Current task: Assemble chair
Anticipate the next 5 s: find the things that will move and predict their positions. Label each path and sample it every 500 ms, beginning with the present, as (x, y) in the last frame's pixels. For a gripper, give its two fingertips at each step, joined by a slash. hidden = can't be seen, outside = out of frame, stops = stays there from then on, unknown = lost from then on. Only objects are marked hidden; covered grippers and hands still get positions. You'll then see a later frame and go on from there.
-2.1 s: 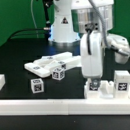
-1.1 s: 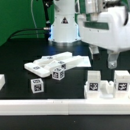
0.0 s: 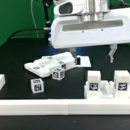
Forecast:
white chair seat with legs: (107, 88) (107, 88) (107, 88) (107, 88) (107, 88) (107, 87) (105, 81) (107, 65) (103, 61) (100, 66) (100, 71)
gripper: (81, 64)/(106, 62) (68, 65)/(93, 63) (68, 77)/(93, 78) (74, 90)/(99, 90) (79, 90)/(93, 90) (85, 90)/(86, 90) (83, 83)/(84, 83) (85, 62)/(86, 62) (80, 57)/(81, 57) (80, 63)/(80, 63) (79, 65)/(80, 65)

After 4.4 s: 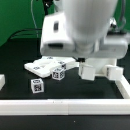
white chair seat with legs: (100, 65) (100, 70) (100, 76) (102, 77) stops
gripper: (80, 59)/(81, 59) (79, 63)/(80, 63) (81, 72)/(82, 72) (87, 74)/(88, 74) (73, 67)/(92, 68) (55, 50)/(80, 50) (58, 45)/(83, 45) (52, 52)/(73, 48) (51, 53)/(68, 49) (62, 56)/(67, 49) (64, 56)/(63, 49)

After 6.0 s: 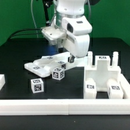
white chair backrest: (53, 64) (53, 64) (53, 63) (54, 50) (56, 40) (64, 33) (73, 28) (62, 56) (58, 67) stops
white tagged cube nut: (58, 74) (58, 74) (58, 74) (58, 74) (58, 74) (58, 74) (58, 74) (56, 74) (54, 74) stops
gripper: (70, 61)/(61, 53) (68, 69)/(60, 60) (66, 67)/(62, 62) (64, 63)/(61, 58) (60, 42)/(61, 38) (59, 40)/(64, 37) (59, 29)/(68, 28) (67, 24)/(77, 25) (71, 23)/(81, 24) (45, 35)/(67, 36) (42, 43)/(63, 41)

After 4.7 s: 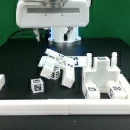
white chair backrest: (58, 67) (58, 67) (58, 67) (58, 67) (58, 67) (58, 66) (62, 62) (63, 57) (67, 39) (78, 39) (90, 39)
gripper: (42, 41)/(63, 40) (45, 49)/(65, 49) (45, 53)/(65, 53) (38, 59)/(59, 61) (38, 63)/(58, 64) (39, 66)/(58, 67) (44, 67)/(54, 67) (46, 62)/(54, 62) (50, 39)/(59, 39) (60, 38)/(70, 38) (76, 42)/(86, 41)

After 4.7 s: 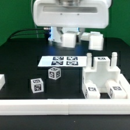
white chair seat with legs: (103, 78) (103, 78) (103, 78) (103, 78) (104, 78) (104, 78) (104, 78) (104, 78) (103, 79) (105, 80) (106, 81)
white chair backrest: (83, 40) (94, 39) (103, 40) (102, 43) (104, 47) (106, 48) (104, 48) (105, 48) (104, 54) (106, 56) (106, 61)
gripper: (67, 41)/(77, 41) (76, 43)/(86, 42) (81, 46)/(91, 45) (80, 47)/(90, 46) (83, 53)/(94, 52) (87, 52)/(97, 52) (85, 51)/(95, 51) (84, 52)/(95, 51) (83, 57)/(94, 57) (85, 60)/(95, 59) (85, 61)/(99, 61)

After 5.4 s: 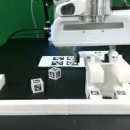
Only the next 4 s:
gripper: (80, 62)/(104, 61) (70, 41)/(96, 39) (61, 40)/(87, 38) (51, 44)/(74, 40) (40, 54)/(62, 49) (37, 59)/(58, 55) (37, 68)/(58, 65) (37, 68)/(57, 66) (36, 69)/(56, 66)

